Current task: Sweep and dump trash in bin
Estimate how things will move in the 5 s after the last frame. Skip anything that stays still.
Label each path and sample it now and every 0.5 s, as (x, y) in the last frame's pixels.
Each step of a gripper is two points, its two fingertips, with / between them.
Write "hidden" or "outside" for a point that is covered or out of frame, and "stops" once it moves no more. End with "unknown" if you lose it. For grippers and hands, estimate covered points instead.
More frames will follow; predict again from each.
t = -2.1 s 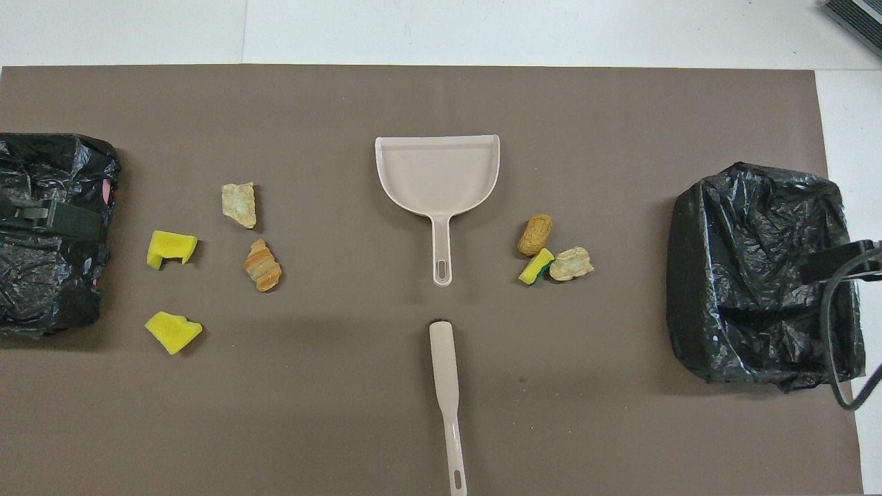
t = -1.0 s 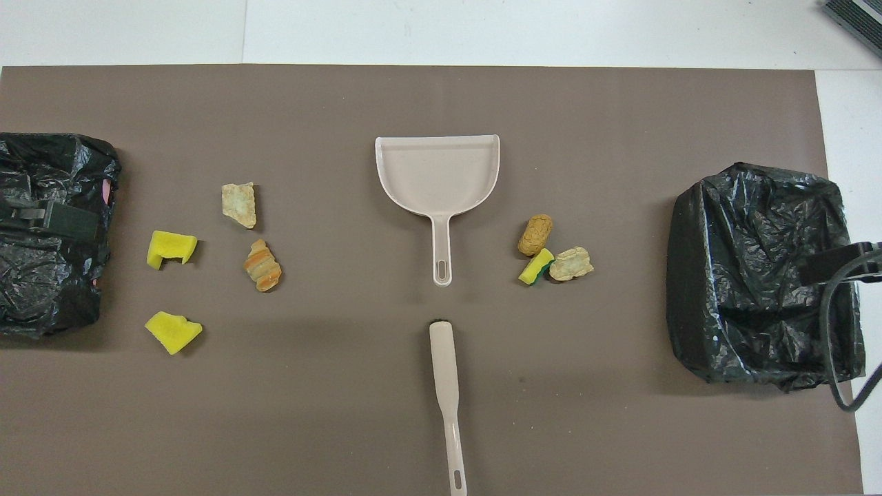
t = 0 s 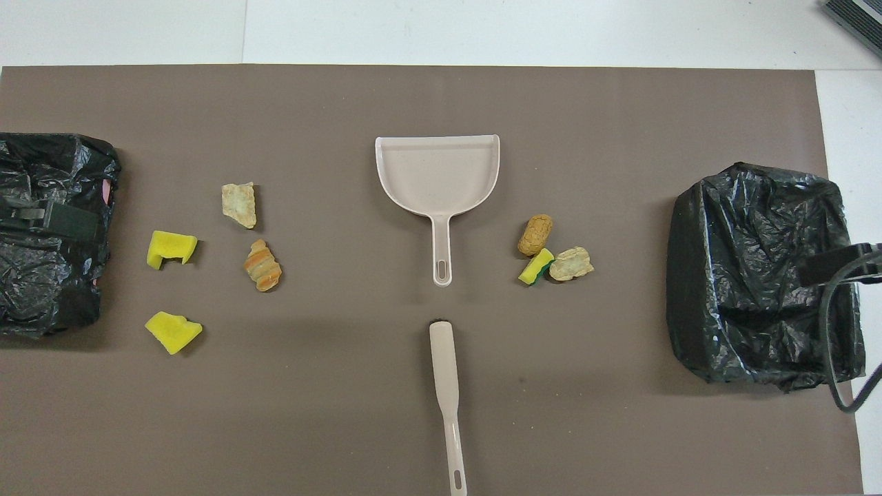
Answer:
robot's left gripper: (95, 234)/(21, 230) (95, 234)/(21, 230) (98, 235)/(25, 231) (171, 253)/(105, 244) (270, 299)/(215, 283) (357, 347)/(305, 334) (436, 394)/(382, 385) (479, 427)/(425, 423) (485, 432)/(439, 432) (476, 433)/(442, 434) (465, 435)/(440, 436)
robot's right gripper: outside/(807, 276) outside/(807, 276) outside/(807, 277) outside/(807, 277) (878, 267)/(797, 275) (782, 233)/(710, 243) (654, 199)/(594, 198) (547, 201)/(491, 194) (476, 224)/(424, 220) (467, 234)/(416, 232) (457, 249)/(418, 249)

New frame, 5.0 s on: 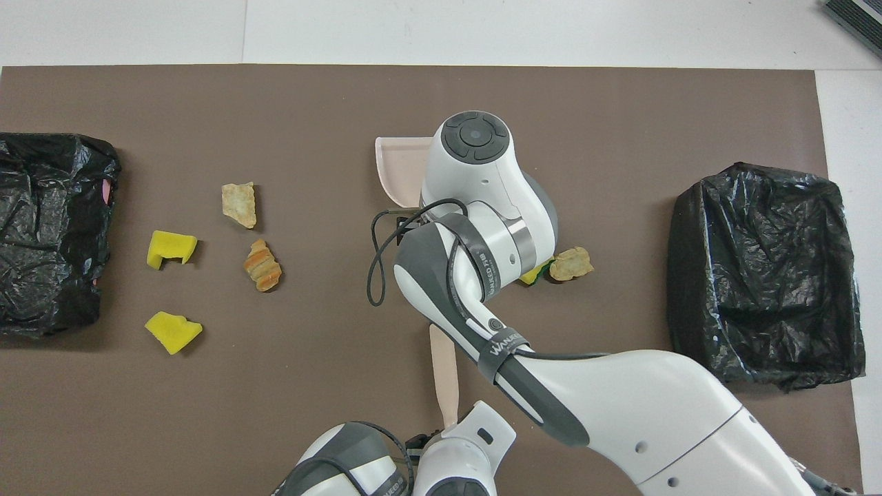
beige dustpan: (438, 190) (436, 190) (464, 182) (501, 154) (533, 154) (502, 201) (468, 234) (443, 254) (432, 271) (430, 284) (430, 284)
beige hand brush: (448, 405) (442, 408) (416, 408) (337, 368) (252, 294) (161, 265) (141, 267) (192, 275) (260, 286) (333, 308) (361, 314)
notched yellow sponge piece: (172, 248) (172, 248) (172, 248) (172, 248) (172, 248) (172, 248) (185, 247) (232, 247) (304, 261) (377, 285) (404, 294)
pale bread chunk: (240, 204) (240, 204) (240, 204) (240, 204) (240, 204) (240, 204) (240, 204) (257, 206) (302, 211) (354, 216) (353, 218)
orange striped croissant piece: (262, 266) (262, 266) (262, 266) (262, 266) hidden (262, 266) (262, 266) (275, 270) (310, 288) (351, 313) hidden
robot's left gripper: (466, 435)/(440, 436) (454, 438)/(439, 439) (431, 448)/(416, 449) (353, 400)/(338, 403) (264, 323)/(247, 325) (160, 289)/(143, 293) (133, 299)/(117, 303) (200, 301)/(185, 300) (261, 311)/(248, 307) (331, 339)/(318, 335) (365, 343)/(351, 341)
robot's right gripper: (458, 248)/(416, 248) (448, 250)/(431, 250) (470, 239)/(453, 239) (527, 214)/(509, 216) (602, 225)/(586, 235) (599, 246)/(591, 262) (551, 262)/(544, 279) (526, 278)/(519, 295) (510, 290)/(505, 306) (508, 298)/(503, 315) (508, 299)/(503, 315)

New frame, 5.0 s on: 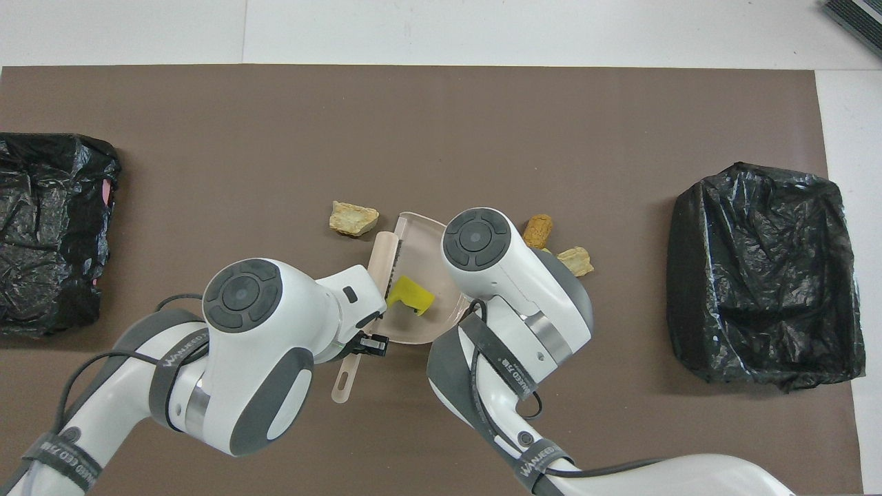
beige hand brush: (367, 314) (268, 313) (205, 350) (149, 390) (185, 372) (242, 334) (309, 319) (378, 318) (363, 270) (316, 245) (338, 265)
notched yellow sponge piece: (411, 295) (301, 285) (241, 321) (195, 365) (224, 358) (272, 340) hidden (402, 316) (400, 318) (401, 314) (401, 306)
yellow sponge wedge: hidden hidden hidden (174, 331) (202, 311) (254, 276) (326, 260) (405, 254) (420, 255) (426, 251) (433, 247)
pale bread chunk: (353, 218) (353, 218) (353, 218) (353, 218) (353, 218) (353, 218) (353, 218) (353, 218) (353, 218) (353, 218) (380, 229)
orange striped croissant piece: hidden (350, 304) (350, 304) (350, 304) (350, 304) (350, 304) (351, 303) (415, 305) (431, 306) stops
robot's left gripper: (367, 345)/(353, 342) (286, 339)/(270, 344) (220, 360)/(206, 371) (181, 407)/(168, 420) (205, 395)/(192, 406) (260, 356)/(247, 363) (326, 343)/(312, 347) (398, 350)/(384, 352) (390, 301)/(376, 304) (316, 266)/(302, 268) (337, 292)/(324, 291)

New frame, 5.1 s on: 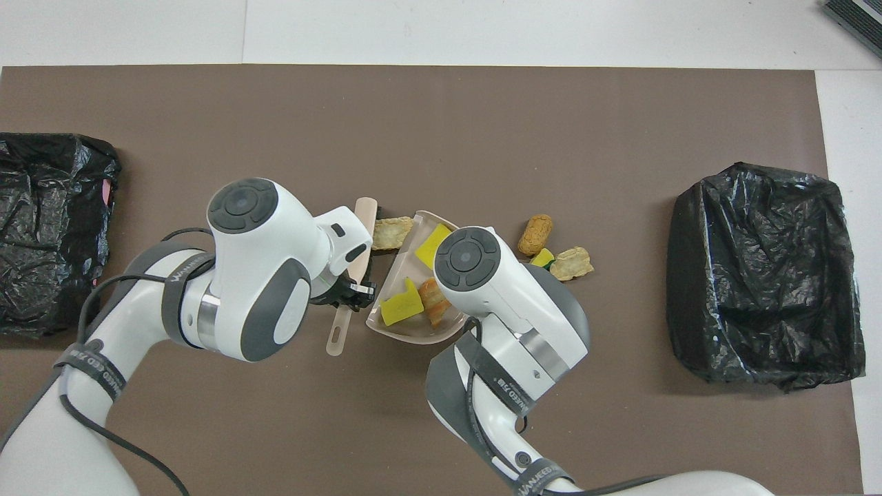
beige dustpan: (433, 285) (433, 285) (434, 283) (457, 251) (542, 202) (682, 181) (797, 207) (847, 237) (859, 249) (867, 248) (875, 241)
beige hand brush: (353, 274) (360, 295) (335, 277) (301, 264) (322, 300) (372, 353) (388, 371) stops
notched yellow sponge piece: (401, 304) (400, 304) (402, 304) (421, 271) (497, 221) (627, 198) (741, 224) (798, 259) (800, 274) (771, 270) (767, 265)
yellow sponge wedge: (434, 247) hidden hidden (503, 220) (576, 195) (715, 179) (829, 207) (877, 236) (878, 241) (867, 236) (859, 234)
pale bread chunk: (390, 233) (418, 245) (423, 246) (450, 214) (540, 164) (677, 143) (790, 170) (840, 202) (843, 217) (807, 219) (763, 214)
orange striped croissant piece: (434, 300) (434, 302) (435, 300) (457, 269) (537, 224) (669, 207) (785, 234) (844, 264) (847, 276) (814, 279) (798, 280)
robot's left gripper: (355, 302)/(341, 301) (359, 322)/(346, 319) (345, 314)/(331, 311) (290, 281)/(276, 283) (332, 320)/(317, 322) (388, 385)/(373, 387) (400, 399)/(385, 401) (391, 344)/(339, 353) (319, 257)/(263, 268) (201, 245)/(139, 246) (120, 242)/(49, 241)
robot's right gripper: (515, 310)/(508, 325) (514, 313)/(507, 328) (514, 312)/(507, 328) (529, 297)/(520, 312) (617, 263)/(603, 278) (772, 255)/(755, 269) outside outside outside outside outside

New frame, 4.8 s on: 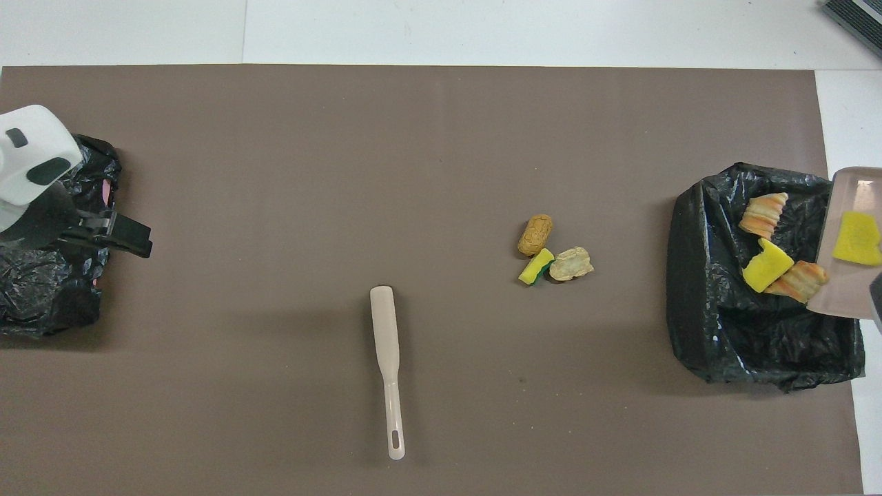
beige dustpan: (874, 245) (877, 233) (879, 222) (876, 210) (828, 194) (741, 176) (642, 123) (511, 127) (424, 154) (397, 167) (394, 172)
yellow sponge wedge: (859, 238) (859, 226) (831, 213) (823, 214) hidden (823, 214) hidden (823, 214) stops
robot's left gripper: (140, 247)/(71, 244) (108, 236)/(35, 238) stops
robot's right gripper: outside outside outside outside outside (869, 218)/(853, 240) (715, 205)/(694, 219) (545, 199)/(526, 205) (441, 223)/(424, 225) (415, 235)/(399, 236) (426, 238)/(391, 242)

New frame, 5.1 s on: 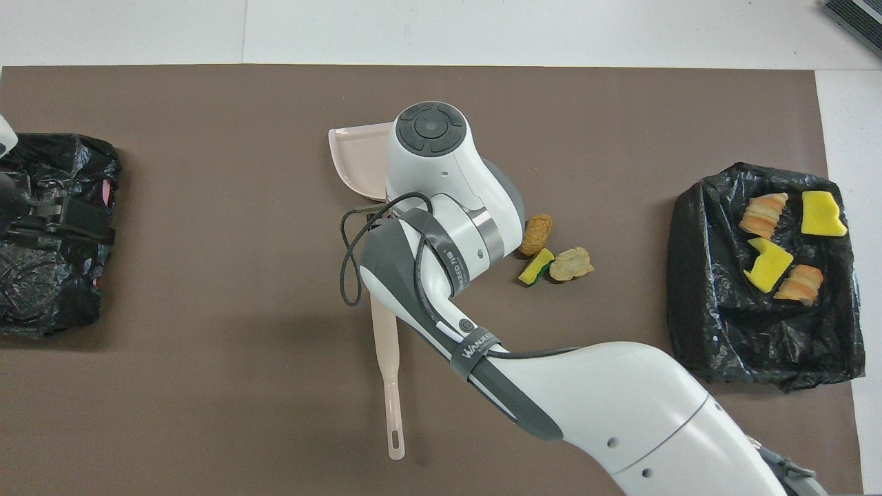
beige hand brush: (389, 369) (389, 369) hidden (389, 369) (389, 369) (389, 369) (395, 364) (448, 344) (568, 313) (651, 271) (659, 255)
robot's left gripper: (105, 236)/(32, 238) (105, 236)/(32, 238) (135, 203)/(63, 207) (187, 196)/(120, 197) (212, 195)/(146, 193) (212, 196)/(146, 194) (252, 203)/(190, 197) (306, 202)/(249, 197) (375, 216)/(321, 214) (430, 236)/(379, 243) (427, 233)/(400, 238)
robot's right gripper: (435, 238)/(390, 243) (441, 266)/(384, 271) (424, 365)/(367, 373) (433, 420)/(378, 429) (426, 412)/(375, 420) (415, 410)/(384, 414) (402, 409)/(387, 411) (452, 394)/(436, 395) (582, 364)/(564, 365) (675, 320)/(658, 323) (683, 290)/(667, 294)

